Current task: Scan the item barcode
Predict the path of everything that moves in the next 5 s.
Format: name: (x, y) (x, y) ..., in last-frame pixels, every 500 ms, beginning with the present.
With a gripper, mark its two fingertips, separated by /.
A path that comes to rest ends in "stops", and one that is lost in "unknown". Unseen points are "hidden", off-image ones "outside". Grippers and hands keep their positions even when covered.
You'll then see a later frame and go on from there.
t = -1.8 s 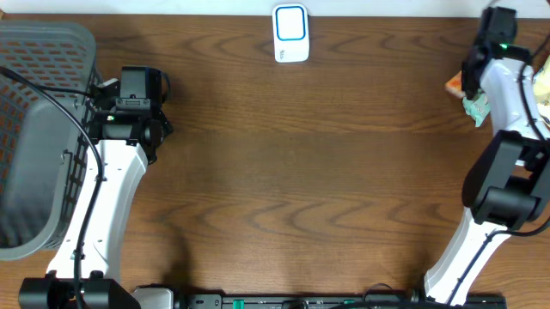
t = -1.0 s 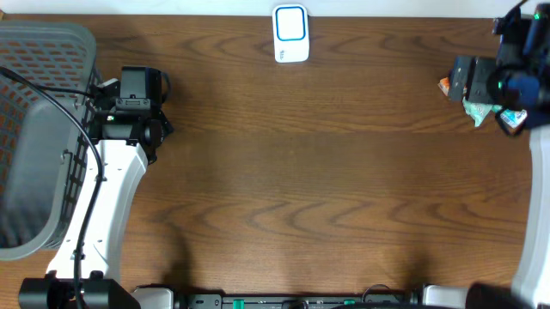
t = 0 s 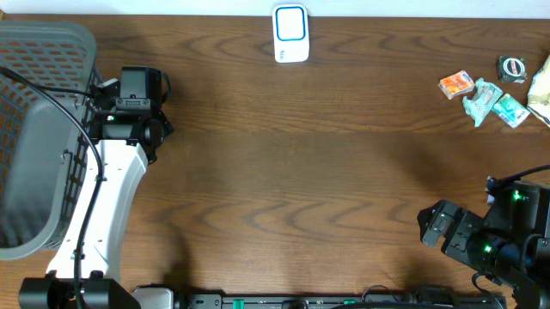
robot's right gripper: (422, 216)/(470, 240) (425, 198)/(474, 220) (414, 169)/(461, 178) (406, 171)/(452, 173) (404, 169)/(450, 167) (396, 176)/(443, 173) stops

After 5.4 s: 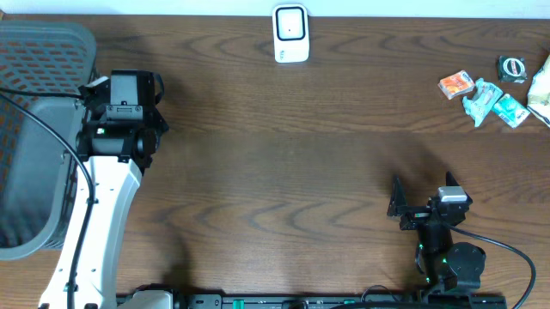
robot's left gripper: (98, 142)/(140, 118) (90, 141)/(134, 114) (76, 149)/(122, 118) (98, 165)/(140, 136) (133, 154)/(176, 140) (133, 181)/(179, 172) (136, 180)/(181, 174) (135, 173)/(180, 169) (138, 170)/(182, 167) (139, 175)/(182, 170) (141, 178)/(185, 174)

